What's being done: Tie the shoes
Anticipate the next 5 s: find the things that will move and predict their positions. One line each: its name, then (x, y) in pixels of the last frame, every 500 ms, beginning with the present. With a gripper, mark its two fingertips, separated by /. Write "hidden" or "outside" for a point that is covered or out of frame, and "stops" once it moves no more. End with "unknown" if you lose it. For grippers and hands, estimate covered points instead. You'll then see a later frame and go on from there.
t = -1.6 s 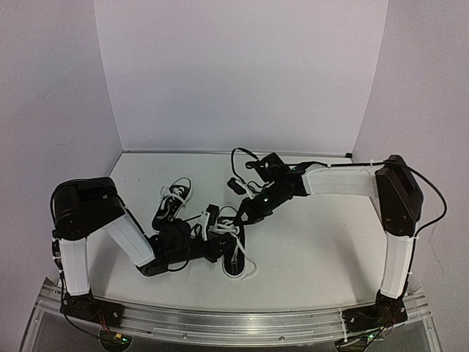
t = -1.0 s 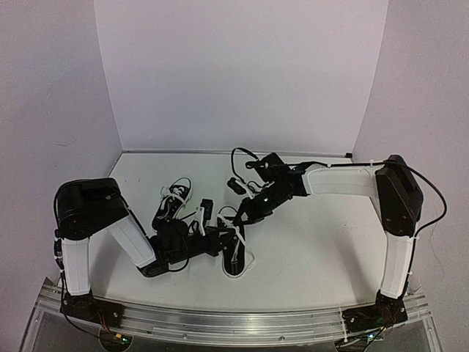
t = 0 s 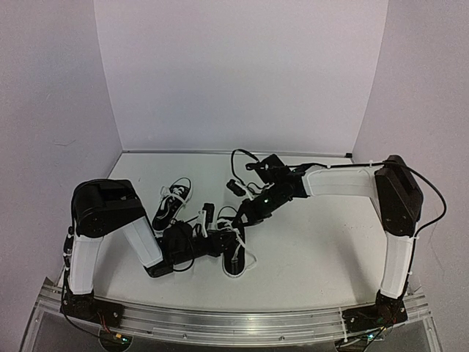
right gripper: (232, 226)/(232, 226) (232, 226)/(232, 226) (232, 226)/(232, 226) (232, 227)/(232, 227) (235, 224)/(237, 225) (242, 217)/(244, 220) (247, 214)/(249, 218) (241, 223)/(244, 226) (240, 225)/(243, 228) stops

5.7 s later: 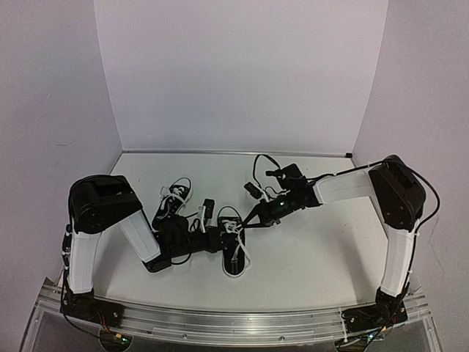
left gripper: (236, 237)/(234, 234) (224, 238)/(221, 234) (232, 223)/(223, 214) (237, 229)/(222, 213) (239, 238)/(225, 221) (239, 233)/(229, 221) (232, 222)/(230, 220) (220, 214)/(220, 214) (215, 212)/(215, 212) (218, 218)/(218, 218) (219, 227)/(219, 227)
right gripper: (240, 226)/(241, 227) (242, 224)/(243, 226) (242, 224)/(243, 226) (242, 224)/(243, 226) (242, 224)/(243, 226) (242, 224)/(243, 226) (243, 223)/(244, 224) (250, 229)/(250, 231) (255, 227)/(256, 229) (245, 215)/(248, 219) (241, 219)/(248, 225)

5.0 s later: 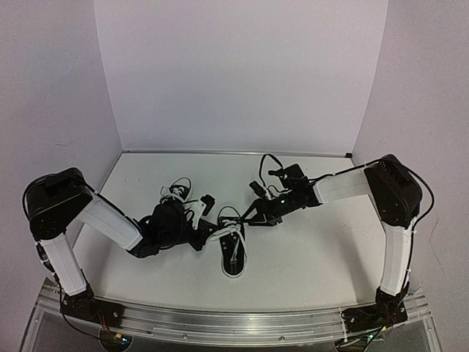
left gripper: (219, 227)/(219, 227) (218, 232)/(218, 232) (218, 234)/(218, 234) (215, 228)/(215, 228) (212, 221)/(212, 221) (210, 216)/(210, 216) (211, 221)/(211, 221) (210, 223)/(210, 223) (211, 223)/(210, 222) (212, 220)/(211, 217) (222, 223)/(220, 220)
right gripper: (241, 219)/(248, 225) (235, 220)/(242, 225) (231, 224)/(232, 226) (234, 220)/(235, 221) (241, 219)/(242, 221) (250, 219)/(251, 221) (255, 228)/(256, 230) (259, 231)/(259, 232) (257, 234)/(259, 236) (253, 239)/(255, 242) (253, 241)/(256, 244)

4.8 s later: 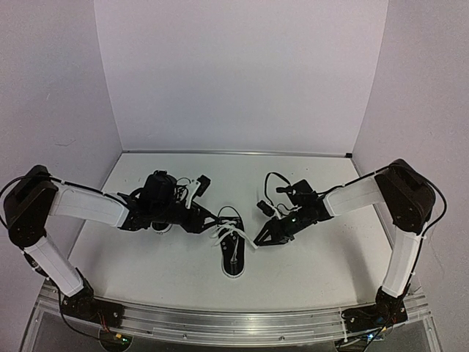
left gripper: (221, 222)/(219, 219) (223, 226)/(221, 222) (224, 222)/(223, 220) (216, 215)/(216, 215) (200, 204)/(200, 204) (198, 206)/(198, 206) (200, 212)/(200, 210) (206, 227)/(206, 224) (217, 236)/(216, 233) (218, 231)/(218, 231) (216, 223)/(216, 222)
right gripper: (254, 242)/(257, 246) (251, 238)/(254, 242) (250, 237)/(252, 241) (250, 230)/(252, 233) (249, 226)/(251, 229) (242, 230)/(245, 234) (241, 234)/(242, 237) (246, 232)/(247, 233) (247, 232)/(248, 234) (248, 234)/(249, 235) (245, 232)/(247, 234)

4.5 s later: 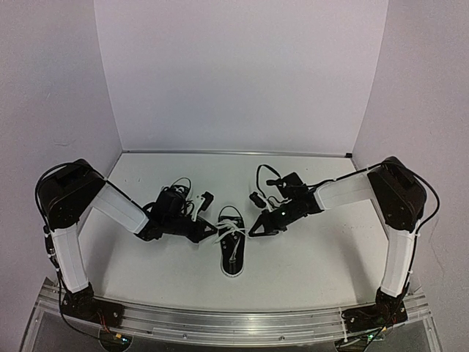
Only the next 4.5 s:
black sneaker with white laces: (232, 244) (232, 244) (233, 243) (234, 243) (233, 242) (226, 236) (214, 227) (202, 217) stops
left gripper: (218, 231)/(218, 230) (216, 223)/(216, 221) (214, 215)/(214, 212) (212, 206)/(212, 204) (203, 207)/(203, 203) (195, 207)/(195, 203) (189, 205)/(188, 201) (183, 204)/(181, 199) (189, 195)/(189, 190) (195, 188)/(196, 182)
right gripper: (248, 234)/(249, 235) (245, 231)/(247, 234) (241, 229)/(244, 232) (237, 226)/(241, 230) (236, 226)/(241, 232) (228, 220)/(232, 226) (215, 209)/(219, 215) (202, 199)/(206, 205) (218, 187)/(220, 192) (234, 178)/(234, 183)

